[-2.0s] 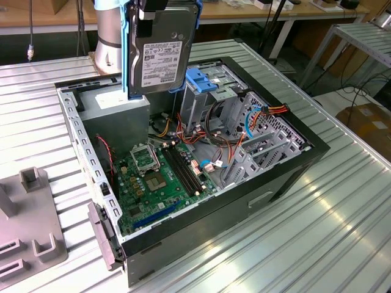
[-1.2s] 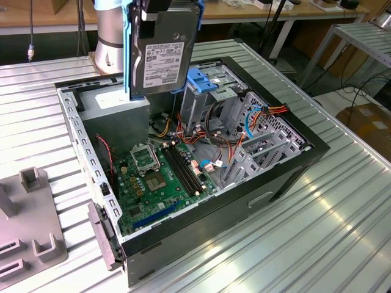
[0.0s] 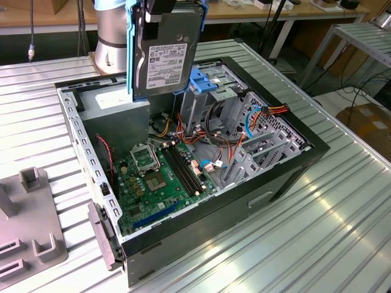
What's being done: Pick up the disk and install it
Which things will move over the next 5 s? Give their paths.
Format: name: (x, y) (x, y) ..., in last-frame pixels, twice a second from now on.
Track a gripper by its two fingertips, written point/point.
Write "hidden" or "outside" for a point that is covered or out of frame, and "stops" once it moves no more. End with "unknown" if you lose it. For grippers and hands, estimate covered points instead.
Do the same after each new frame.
hard disk in blue caddy: (166, 51) (167, 52) (168, 52) (169, 53) (171, 52) (172, 52) (173, 52) (178, 51) (188, 50) (198, 49) (208, 48)
gripper: (144, 29)/(152, 39) (145, 30)/(153, 40) (147, 30)/(155, 41) (148, 31)/(156, 41) (148, 31)/(156, 41) (148, 31)/(156, 41) (150, 31)/(158, 41) (157, 30)/(165, 40) (165, 29)/(173, 39) (174, 28)/(183, 38) (199, 26)/(208, 35)

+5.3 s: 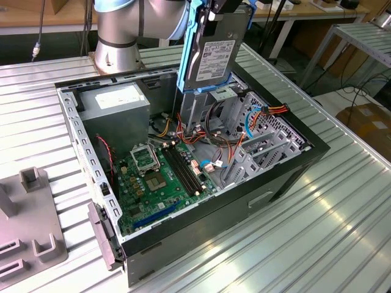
hard disk in blue caddy: (214, 48) (214, 48) (214, 48) (215, 49) (218, 52) (220, 55) (223, 57) (227, 62) (232, 67) (236, 71) (239, 74)
gripper: (199, 26)/(208, 35) (199, 26)/(208, 35) (200, 26)/(208, 35) (201, 27)/(210, 36) (203, 29)/(212, 38) (206, 33)/(216, 42) (209, 36)/(219, 45) (213, 40)/(223, 50) (219, 47)/(229, 57) (225, 53)/(236, 63) (226, 53)/(236, 64)

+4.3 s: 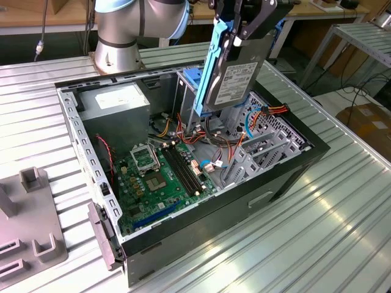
hard disk in blue caddy: (235, 70) (238, 73) (241, 76) (245, 80) (250, 83) (256, 89) (263, 96) (267, 98) (272, 99) (276, 101) (280, 102)
gripper: (223, 50)/(233, 61) (226, 53)/(236, 64) (228, 53)/(239, 64) (232, 55)/(243, 66) (237, 61)/(248, 72) (243, 67)/(255, 78) (250, 73)/(262, 85) (256, 79)/(269, 92) (260, 83)/(273, 96) (261, 83)/(273, 96) (267, 82)/(280, 95)

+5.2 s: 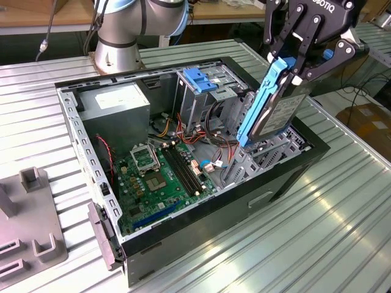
hard disk in blue caddy: (282, 103) (285, 100) (285, 100) (285, 100) (284, 100) (284, 102) (285, 105) (284, 108) (284, 111) (283, 114) (282, 116)
gripper: (272, 81)/(284, 93) (276, 77)/(289, 88) (277, 77)/(289, 88) (277, 77)/(289, 88) (275, 78)/(287, 89) (276, 81)/(288, 92) (278, 83)/(290, 93) (278, 86)/(289, 97) (278, 90)/(289, 101) (277, 93)/(288, 104) (276, 96)/(287, 107)

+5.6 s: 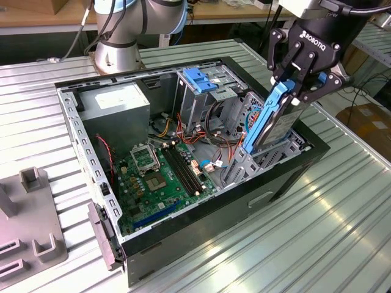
hard disk in blue caddy: (280, 120) (279, 122) (278, 124) (276, 127) (274, 130) (272, 133) (271, 135) (270, 136) stops
gripper: (275, 99)/(285, 109) (273, 101)/(284, 111) (272, 104)/(282, 114) (270, 107)/(280, 118) (268, 111)/(278, 122) (266, 115)/(275, 125) (265, 116)/(275, 126) (265, 116)/(275, 126) (265, 116)/(275, 127) (264, 117)/(274, 128) (263, 120)/(272, 130)

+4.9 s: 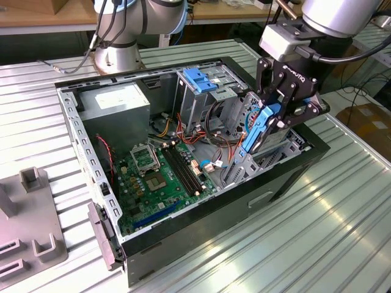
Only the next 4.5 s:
hard disk in blue caddy: (269, 137) (267, 140) (265, 143) (262, 147) (259, 151) (256, 156) stops
gripper: (263, 120)/(273, 130) (262, 122)/(271, 132) (260, 125)/(269, 135) (258, 128)/(267, 138) (258, 129)/(267, 139) (257, 129)/(267, 140) (257, 128)/(268, 140) (258, 129)/(266, 139) (262, 134)/(262, 135) (262, 134)/(262, 134)

